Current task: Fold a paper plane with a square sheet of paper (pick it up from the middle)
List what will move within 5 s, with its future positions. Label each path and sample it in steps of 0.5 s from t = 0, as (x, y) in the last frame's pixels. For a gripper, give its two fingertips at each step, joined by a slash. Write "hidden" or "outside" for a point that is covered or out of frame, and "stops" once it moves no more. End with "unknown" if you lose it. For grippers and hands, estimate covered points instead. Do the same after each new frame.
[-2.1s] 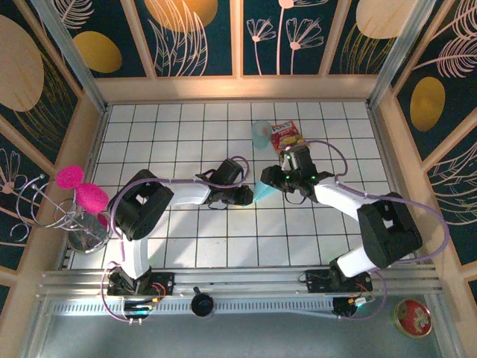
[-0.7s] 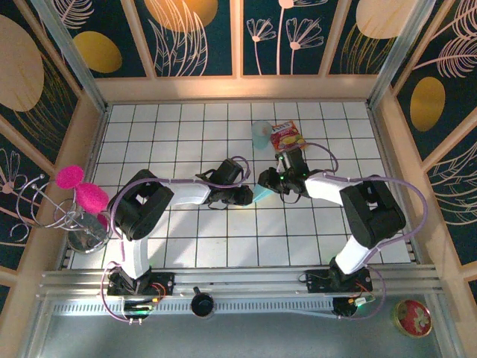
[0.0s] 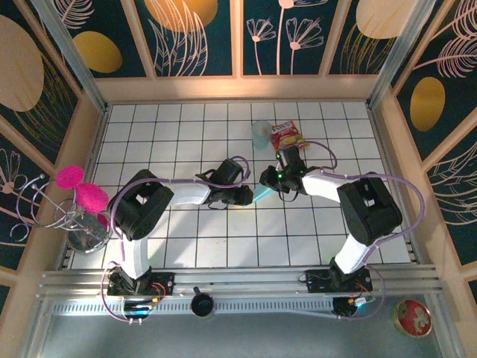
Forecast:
robot's left gripper: (248, 199)/(251, 199) (248, 199)/(251, 199) (248, 199)/(251, 199) (248, 199)/(252, 199) (244, 189)/(252, 190) (257, 193)/(258, 193) (259, 195)/(259, 195) (257, 198)/(257, 198) stops
robot's right gripper: (262, 180)/(265, 182) (263, 183)/(267, 184) (264, 183)/(267, 185) (266, 186)/(269, 188) (267, 188)/(270, 189) (267, 187)/(270, 189) (267, 187)/(270, 189) (268, 187)/(271, 188) (263, 181)/(264, 182) (262, 190)/(262, 190) (271, 193)/(271, 193)

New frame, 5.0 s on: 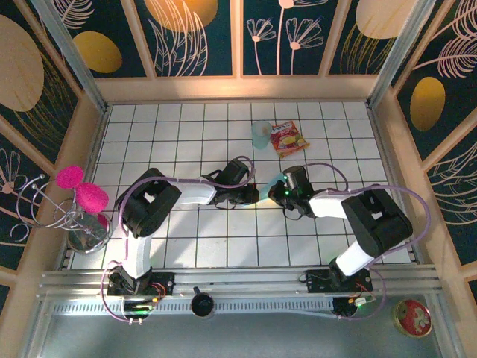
robot's left gripper: (256, 199)/(257, 199) (256, 199)/(256, 199) (256, 199)/(257, 199) (256, 199)/(256, 199) (256, 199)/(256, 199) (256, 199)/(256, 199) (255, 199)/(255, 199) (265, 193)/(265, 193) (262, 197)/(262, 197) (255, 204)/(255, 204) (248, 210)/(248, 210)
robot's right gripper: (270, 193)/(271, 193) (290, 188)/(290, 188) (294, 183)/(296, 184) (268, 191)/(269, 192) (299, 186)/(299, 186) (282, 180)/(283, 181) (267, 192)/(268, 192) (268, 189)/(268, 189) stops

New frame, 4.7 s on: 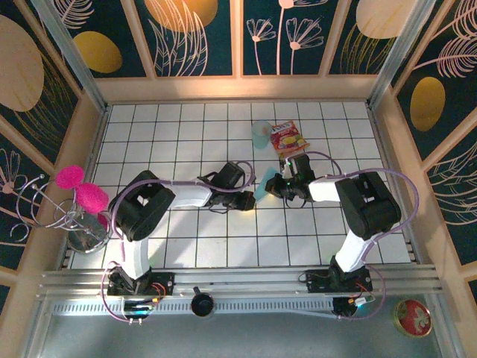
light blue paper plane: (267, 186) (267, 186) (268, 186) (268, 186) (268, 186) (267, 186) (258, 186) (235, 182) (240, 187) stops
robot's left gripper: (252, 206)/(252, 206) (245, 213)/(245, 213) (226, 186)/(234, 186) (207, 179)/(230, 177) (206, 180)/(229, 177) (205, 180)/(228, 177) (197, 180)/(217, 173) (200, 182)/(213, 173) (211, 189)/(220, 182) (227, 188)/(233, 184) (232, 190)/(233, 189)
robot's right gripper: (266, 188)/(266, 188) (266, 188)/(266, 188) (269, 167)/(280, 173) (264, 172)/(278, 180) (269, 181)/(280, 188) (273, 183)/(277, 186) (268, 174)/(268, 174) (239, 173)/(239, 173) (252, 184)/(252, 184) stops

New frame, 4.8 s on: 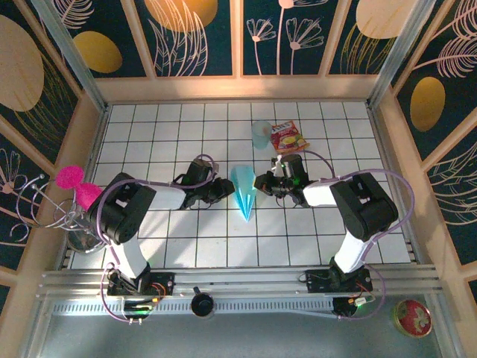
robot's left gripper: (230, 192)/(234, 189) (228, 186)/(228, 186) (224, 186)/(225, 186) (224, 188)/(225, 188) (222, 190)/(224, 189) (219, 180)/(227, 177) (229, 194)/(238, 191) (233, 198)/(246, 195) (229, 200)/(247, 198) (231, 197)/(246, 195) (232, 195)/(241, 194)

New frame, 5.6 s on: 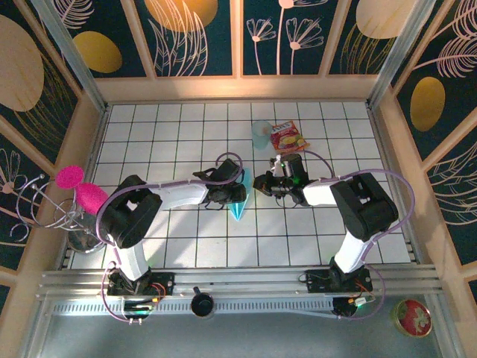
light blue paper plane: (239, 189) (237, 187) (233, 173) (228, 149) (229, 148) (229, 148) (228, 148) stops
robot's left gripper: (231, 196)/(241, 195) (234, 197)/(237, 196) (230, 175)/(232, 175) (223, 155)/(224, 155) (221, 155)/(228, 156) (218, 157)/(229, 158) (217, 156)/(231, 156) (215, 149)/(232, 149) (177, 138)/(204, 132) (138, 164)/(165, 155) (129, 164)/(156, 159)
robot's right gripper: (252, 184)/(252, 184) (251, 183)/(253, 185) (266, 165)/(276, 170) (277, 161)/(287, 167) (280, 164)/(290, 170) (279, 164)/(290, 171) (280, 166)/(292, 173) (283, 163)/(296, 170) (314, 134)/(337, 146) (351, 148)/(375, 164) (341, 159)/(366, 170)

